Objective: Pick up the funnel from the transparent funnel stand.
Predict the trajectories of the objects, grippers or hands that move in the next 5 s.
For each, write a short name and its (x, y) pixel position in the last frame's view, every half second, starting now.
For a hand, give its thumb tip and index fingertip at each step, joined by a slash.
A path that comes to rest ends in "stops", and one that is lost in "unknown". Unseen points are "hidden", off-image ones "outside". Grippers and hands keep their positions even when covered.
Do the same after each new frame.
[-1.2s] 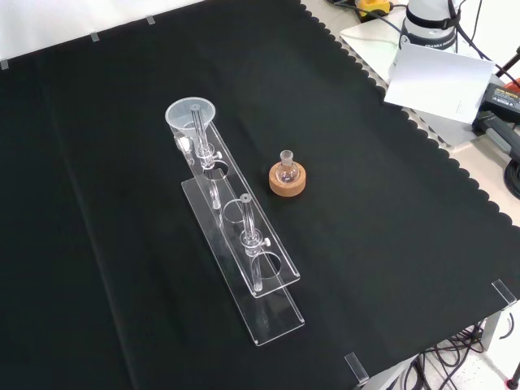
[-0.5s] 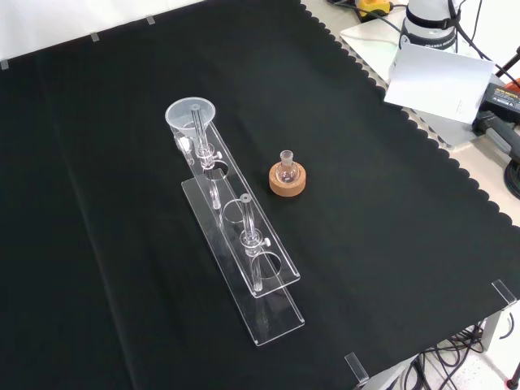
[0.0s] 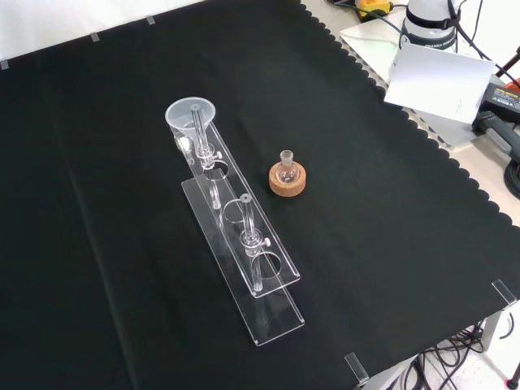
five-fingered robot hand: outside outside outside (229, 41)/(163, 29) (229, 62)/(158, 51) (229, 88)/(154, 83) (231, 106)/(152, 107) (230, 112)/(152, 118) (227, 119)/(150, 125) (223, 122)/(149, 128) (223, 126)/(151, 133)

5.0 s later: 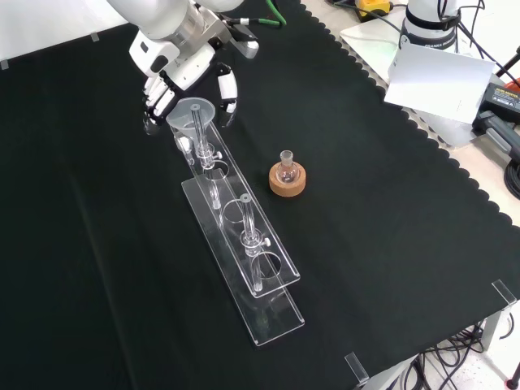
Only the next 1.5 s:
translucent plastic funnel: (191, 124) (193, 123) (194, 106) (195, 74)
five-fingered robot hand: (223, 126)/(151, 133) (220, 128)/(159, 133) (221, 118)/(161, 111) (222, 89)/(160, 79)

